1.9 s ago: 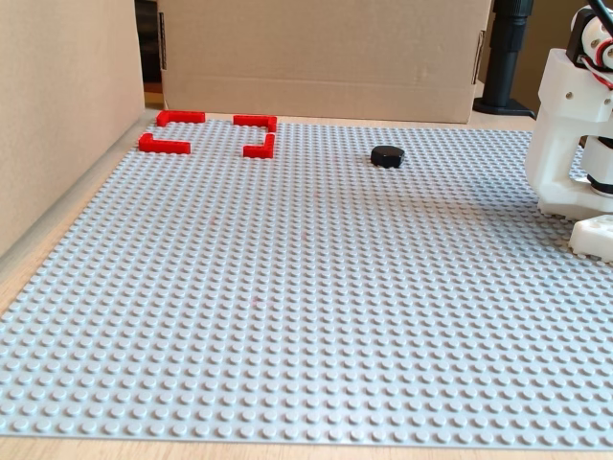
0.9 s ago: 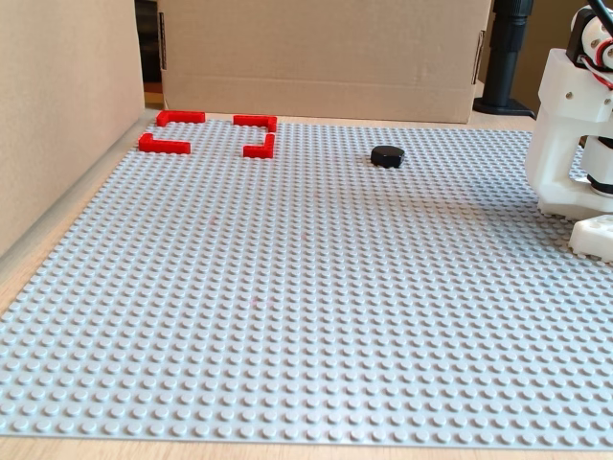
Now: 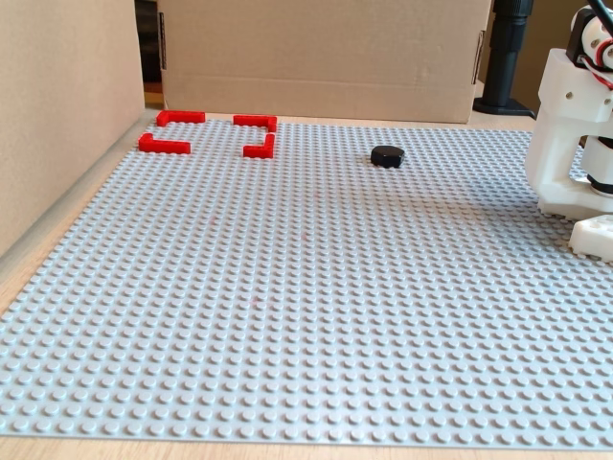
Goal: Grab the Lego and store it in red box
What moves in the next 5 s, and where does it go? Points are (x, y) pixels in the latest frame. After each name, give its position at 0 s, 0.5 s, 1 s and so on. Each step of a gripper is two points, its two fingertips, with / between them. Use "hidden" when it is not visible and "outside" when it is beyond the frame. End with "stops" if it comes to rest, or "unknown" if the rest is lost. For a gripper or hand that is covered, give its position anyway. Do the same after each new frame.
white robot gripper: outside outside outside outside outside (398, 50)/(402, 47) (393, 90)/(397, 87) (393, 120)/(396, 116) (388, 127)/(393, 122) (384, 138)/(392, 131) (381, 152)/(392, 140)

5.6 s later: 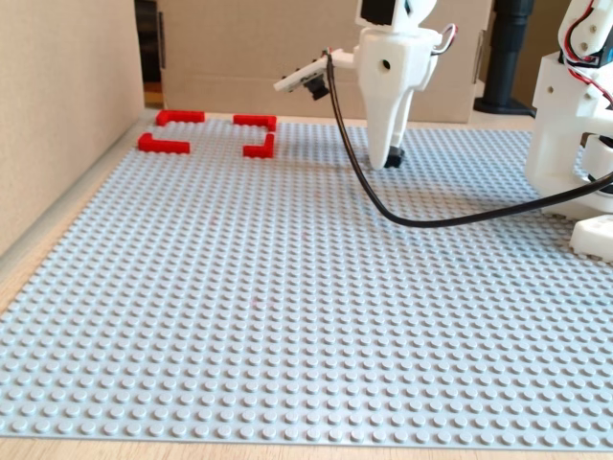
black hexagonal Lego piece: (388, 156) (394, 156) (415, 161) (420, 162) (420, 162) (420, 163) (402, 131) (358, 110) (304, 111) (251, 112) (241, 129)
white robot gripper: (377, 168)/(393, 152) (376, 164)/(390, 152) (382, 154)/(398, 142) (404, 156)/(419, 146) (411, 165)/(426, 154) (411, 171)/(426, 159) (391, 138)/(407, 128) (346, 115)/(363, 106) (291, 114)/(310, 106) (237, 113)/(258, 106) (227, 117)/(258, 106)

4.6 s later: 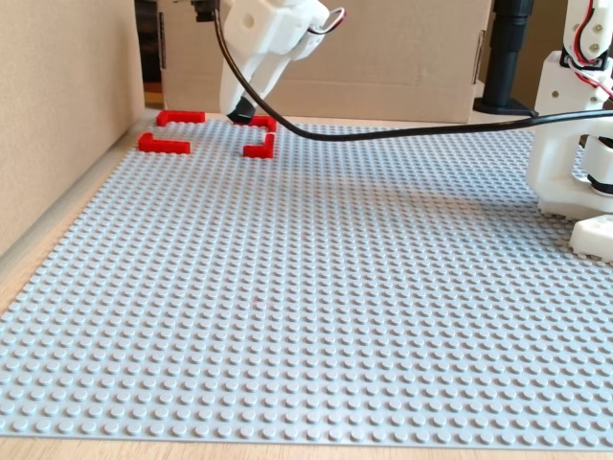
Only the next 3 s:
black hexagonal Lego piece: (240, 112) (241, 133) stops
white robot gripper: (226, 113)/(247, 105) (227, 118)/(261, 106) outside outside outside outside outside

